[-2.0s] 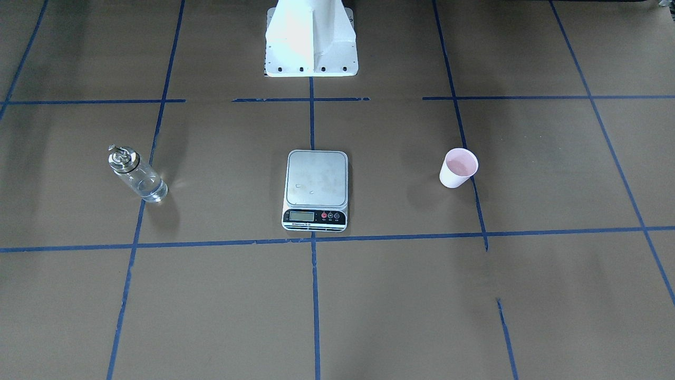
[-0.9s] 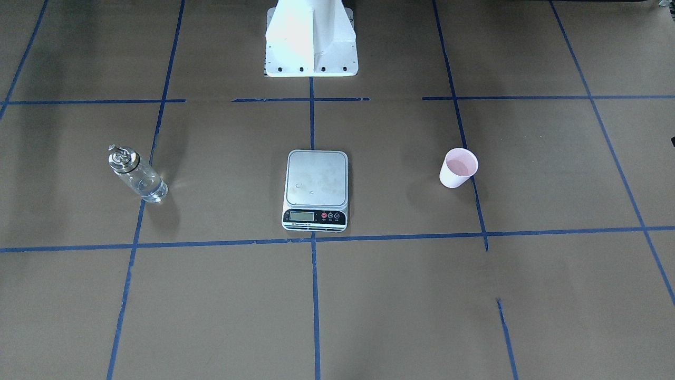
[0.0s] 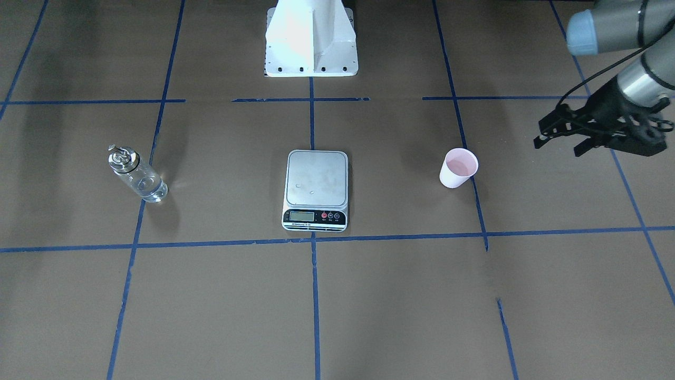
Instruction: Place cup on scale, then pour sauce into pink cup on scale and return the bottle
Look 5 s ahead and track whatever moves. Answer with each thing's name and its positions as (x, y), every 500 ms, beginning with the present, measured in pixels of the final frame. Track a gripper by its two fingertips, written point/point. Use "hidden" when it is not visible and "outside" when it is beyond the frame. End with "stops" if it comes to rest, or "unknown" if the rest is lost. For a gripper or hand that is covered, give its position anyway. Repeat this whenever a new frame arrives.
pink cup: (458, 168) (458, 168) (458, 168) (458, 168) (457, 167) (455, 166) (435, 160) (382, 157) (330, 153) (317, 162) (315, 165)
robot's left gripper: (573, 153)/(535, 145) (510, 156)/(473, 152) (495, 166)/(461, 164) (488, 167)/(456, 165) (478, 167)/(461, 166) (470, 166)/(469, 166) (451, 159)/(450, 159) (389, 149)/(388, 148) (349, 152)/(347, 152) (334, 161)/(333, 161) (332, 161)/(331, 160)

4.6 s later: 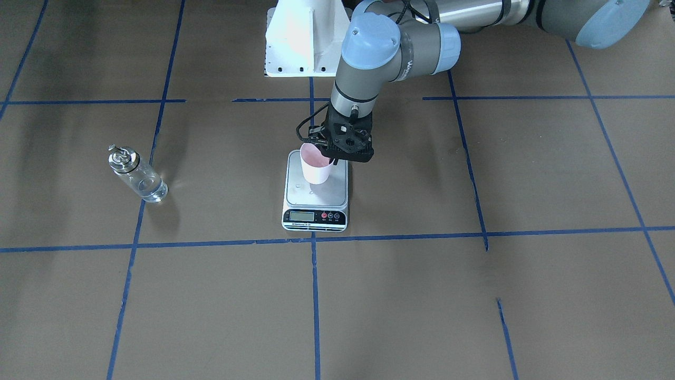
robot's left gripper: (334, 161)/(332, 161) (332, 161)/(331, 160) (333, 164)/(332, 164) (334, 166)/(333, 166) (333, 167)/(332, 167) (333, 167)/(328, 166) (339, 165)/(320, 162) (371, 146)/(340, 140) (382, 142)/(350, 136) (384, 143)/(351, 137) (394, 147)/(362, 141)
robot's right gripper: outside outside outside outside outside outside outside (7, 161)/outside (54, 146)/(22, 166) (98, 138)/(67, 160) (148, 140)/(118, 157)

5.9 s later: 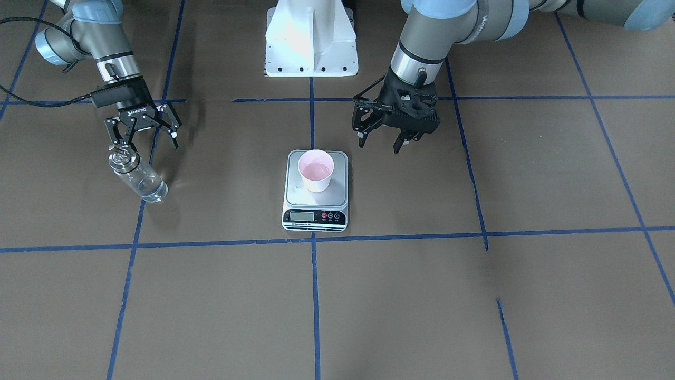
robot's left gripper: (394, 150)/(362, 144) (412, 157)/(380, 151) (436, 166)/(404, 160) (450, 169)/(418, 164) stops
robot's right gripper: (177, 147)/(142, 156) (171, 153)/(134, 158) (161, 157)/(123, 161) (163, 162)/(126, 165) (167, 164)/(130, 168) (168, 166)/(130, 169) (170, 170)/(133, 173) (166, 173)/(129, 176) (167, 178)/(130, 180) (167, 182)/(130, 183) (171, 186)/(134, 188)

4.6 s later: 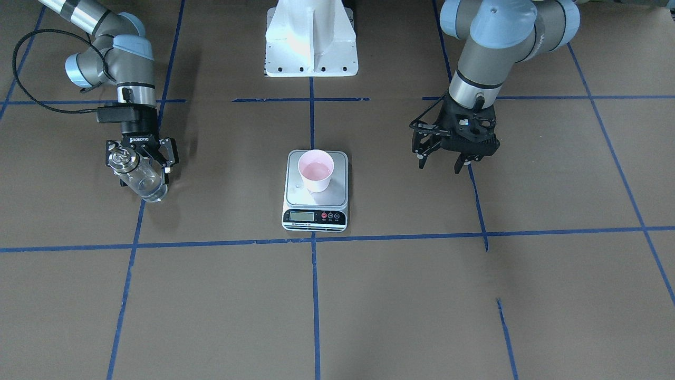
clear glass bottle with metal spout: (139, 175) (138, 175) (138, 175) (138, 175) (149, 175) (184, 174) (219, 175) (233, 173) (239, 170) (243, 168) (246, 167)
robot's left gripper: (455, 170)/(422, 165) (455, 170)/(422, 165) (455, 170)/(422, 165) (455, 170)/(422, 165) (455, 170)/(422, 165) (463, 159)/(430, 152) stops
robot's right gripper: (167, 182)/(129, 184) (172, 187)/(134, 189) (171, 189)/(133, 190) (163, 194)/(136, 195) (168, 195)/(139, 196) (202, 193)/(174, 196) (237, 197)/(209, 197) (249, 194)/(220, 195) (242, 195)/(215, 194) (245, 190)/(220, 186) (243, 189)/(219, 184)

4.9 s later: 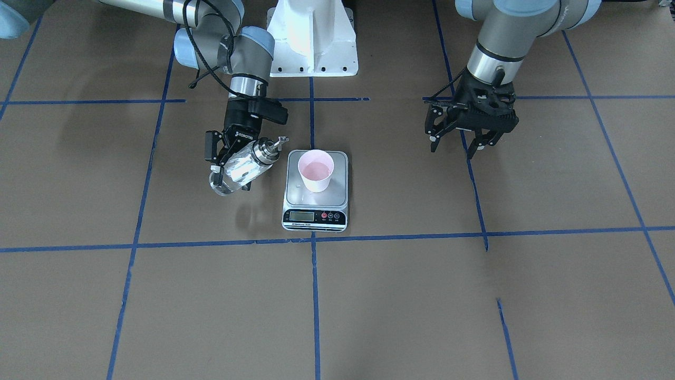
robot's right gripper: (245, 189)/(220, 185) (241, 188)/(220, 184) (243, 187)/(224, 182) (242, 188)/(224, 182) (240, 188)/(225, 182) (238, 188)/(225, 183) (234, 189)/(224, 183) (227, 192)/(221, 186) (223, 192)/(219, 184) (220, 190)/(220, 182) (218, 188)/(220, 180)

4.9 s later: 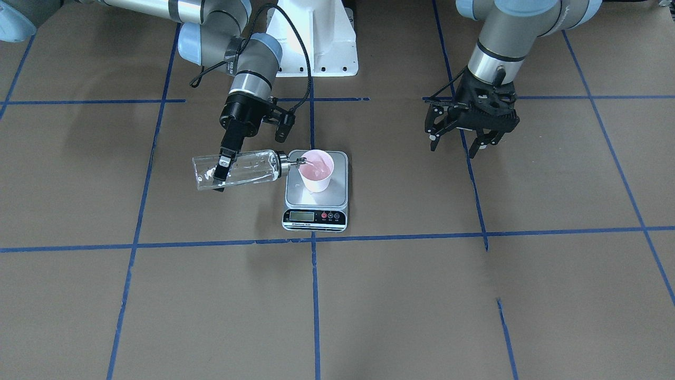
clear glass bottle with metal spout: (244, 169) (243, 167) (242, 165) (240, 162) (238, 159) (236, 156) (235, 152) (229, 152) (222, 154) (207, 156) (182, 157)
robot's right gripper: (218, 189)/(220, 181) (216, 186)/(220, 177) (215, 185)/(220, 176) (215, 182)/(220, 172) (212, 180)/(218, 169) (209, 176)/(214, 166) (211, 175)/(208, 165) (214, 178)/(201, 170) (226, 179)/(202, 175) (208, 181)/(179, 179) (185, 180)/(154, 180)

